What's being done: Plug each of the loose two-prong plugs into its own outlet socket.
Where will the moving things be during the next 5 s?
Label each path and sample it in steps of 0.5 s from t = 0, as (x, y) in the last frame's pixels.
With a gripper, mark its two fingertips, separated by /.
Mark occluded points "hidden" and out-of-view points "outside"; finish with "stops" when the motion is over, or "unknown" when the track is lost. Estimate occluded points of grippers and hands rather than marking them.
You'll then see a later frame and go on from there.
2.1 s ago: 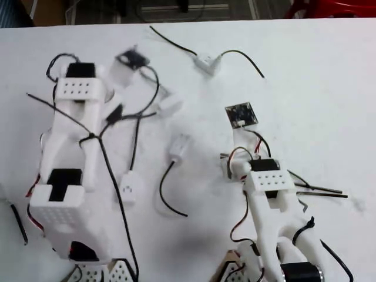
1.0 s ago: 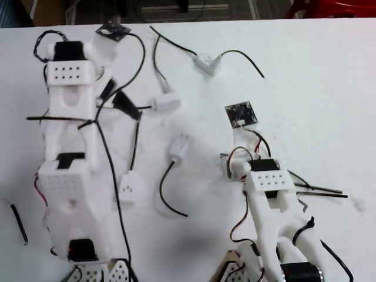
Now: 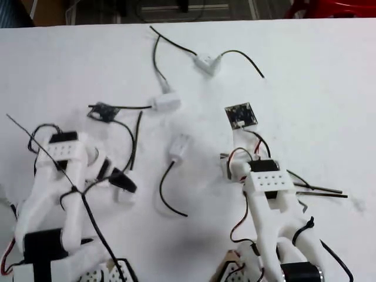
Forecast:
white outlet socket with black cord: (127, 180) (120, 179) (100, 177) (100, 177) (98, 176) (115, 177) (144, 172) (145, 162) (142, 175) (147, 174) (164, 168)
left gripper: (99, 178)/(135, 190) (92, 182)/(128, 189) (56, 173)/(91, 173) (59, 179)/(92, 180) (70, 180)/(89, 180) (88, 186)/(103, 198) (125, 180)/(138, 188) (154, 176)/(162, 186) (132, 181)/(142, 189) (126, 182)/(137, 188) (151, 177)/(161, 184)

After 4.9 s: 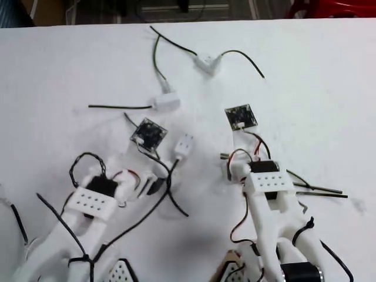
white outlet socket with black cord: (164, 167) (161, 170) (157, 173) (152, 177) (152, 177) (152, 177) (128, 183) stops
left gripper: (151, 179)/(160, 186) (153, 172)/(163, 179) (154, 166)/(166, 172) (129, 175)/(142, 186) (122, 160)/(137, 169) (155, 172)/(165, 182) (122, 182)/(137, 192) (82, 159)/(103, 169) (32, 178)/(54, 181) (9, 187)/(32, 186) (5, 190)/(28, 186)
right gripper: (229, 170)/(238, 167) (229, 170)/(238, 167) (229, 170)/(238, 167) (225, 170)/(234, 168) (225, 170)/(234, 168) (225, 170)/(234, 168) (225, 170)/(234, 168) (225, 170)/(234, 168) (221, 173)/(231, 170) stops

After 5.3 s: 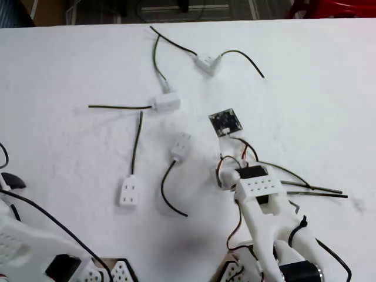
white two-prong plug with black cord: (8, 202) (8, 202) hidden hidden hidden (96, 112) (99, 114) (138, 129) (166, 139) stops
left gripper: (2, 192)/(26, 186) (10, 188)/(22, 186) (13, 183)/(23, 185) (25, 179)/(32, 181) (72, 137)/(80, 138) (89, 109)/(105, 108) (91, 108)/(111, 107) (134, 119)/(151, 125) (164, 127)/(180, 138) stops
right gripper: (219, 175)/(229, 172) (219, 175)/(229, 172) (219, 175)/(229, 172) (219, 175)/(229, 172) (219, 175)/(229, 172) (219, 175)/(229, 172) (219, 170)/(229, 167) (192, 156)/(198, 151) (167, 144)/(172, 138) (196, 119)/(202, 114) (193, 107)/(199, 102)

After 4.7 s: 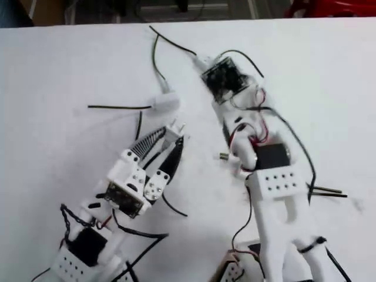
white two-prong plug with black cord: (169, 138) (167, 141) (169, 138) (168, 138) (168, 139) (168, 139) (167, 137) (156, 135) (129, 127) hidden hidden
left gripper: (166, 127)/(183, 137) (166, 127)/(183, 137) (167, 126)/(183, 137) (166, 127)/(182, 137) (165, 127)/(182, 137) (165, 127)/(182, 137) (164, 126)/(181, 136) (152, 124)/(169, 132) (123, 118)/(141, 123) (91, 108)/(105, 109) (83, 121)/(94, 123)
right gripper: (219, 104)/(226, 99) (176, 109)/(182, 104) (211, 107)/(217, 102) (177, 104)/(182, 98) (165, 103)/(170, 97) (164, 102)/(169, 96) (160, 96)/(165, 91) (202, 104)/(209, 99) (246, 129)/(255, 126) (251, 165)/(260, 163) (246, 182)/(255, 180)

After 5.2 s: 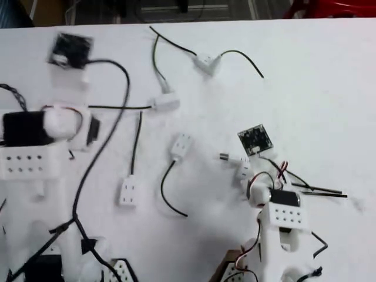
left gripper: (84, 133)/(95, 135) (96, 169)/(107, 173) (106, 189)/(117, 193) (114, 194)/(125, 198) (120, 194)/(132, 198) (125, 193)/(138, 198) (126, 194)/(139, 198) (128, 194)/(140, 200) (124, 193)/(136, 199) (124, 193)/(136, 199) (123, 196)/(135, 202)

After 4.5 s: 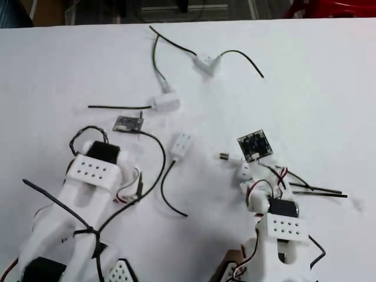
white outlet socket with black cord: (130, 184) (130, 184) (131, 184) (131, 183) (130, 180) (130, 177) (129, 109) (130, 87) (135, 89) (136, 84) hidden
white two-prong plug with black cord: hidden hidden hidden hidden hidden (130, 187) (129, 125) (128, 102) (130, 100) (130, 98) hidden
left gripper: (124, 193)/(136, 199) (123, 196)/(135, 202) (121, 199)/(135, 205) (120, 199)/(135, 206) (120, 197)/(138, 203) (120, 194)/(142, 200) (130, 122)/(146, 125) (130, 97)/(147, 99) (130, 98)/(153, 105) (143, 111)/(168, 126) (178, 143)/(198, 165)

